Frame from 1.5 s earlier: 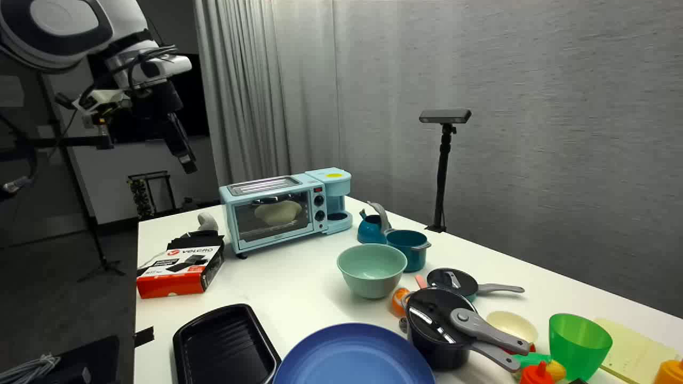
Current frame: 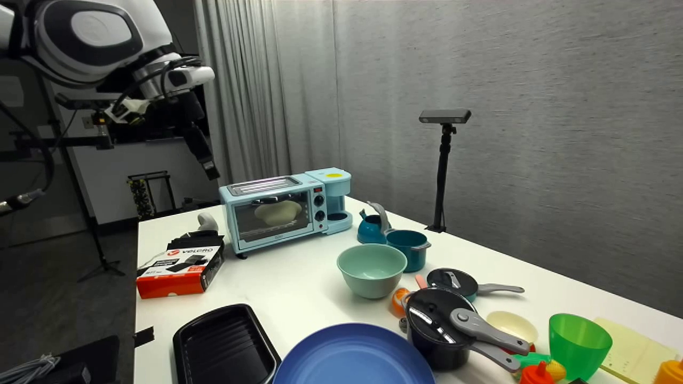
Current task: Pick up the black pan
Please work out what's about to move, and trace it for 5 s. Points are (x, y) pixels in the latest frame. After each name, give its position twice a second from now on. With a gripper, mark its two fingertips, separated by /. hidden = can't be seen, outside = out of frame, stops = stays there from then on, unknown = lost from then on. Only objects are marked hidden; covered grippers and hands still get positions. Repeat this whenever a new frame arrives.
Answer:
black robot gripper: (211, 179)/(217, 176) (254, 180)/(262, 171) (296, 181)/(307, 166) (323, 188)/(339, 169) (335, 224)/(363, 203) (380, 258)/(417, 231) (411, 267)/(449, 237) (423, 268)/(461, 237) (428, 288)/(468, 258) (444, 322)/(487, 293) (460, 337)/(502, 311)

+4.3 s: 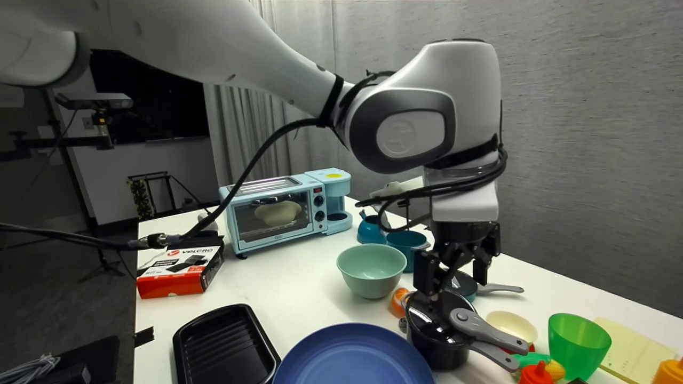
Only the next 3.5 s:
black pan with grey handle: (455, 322) (455, 322) (456, 321) (458, 320) (473, 323) (484, 325) (489, 325) (491, 325)
black robot gripper: (439, 315)/(480, 284) (456, 336)/(499, 310) (470, 338)/(509, 314) (478, 342)/(514, 321) (486, 340)/(505, 330) (491, 340)/(499, 335) (494, 341)/(504, 334) (498, 309)/(532, 290)

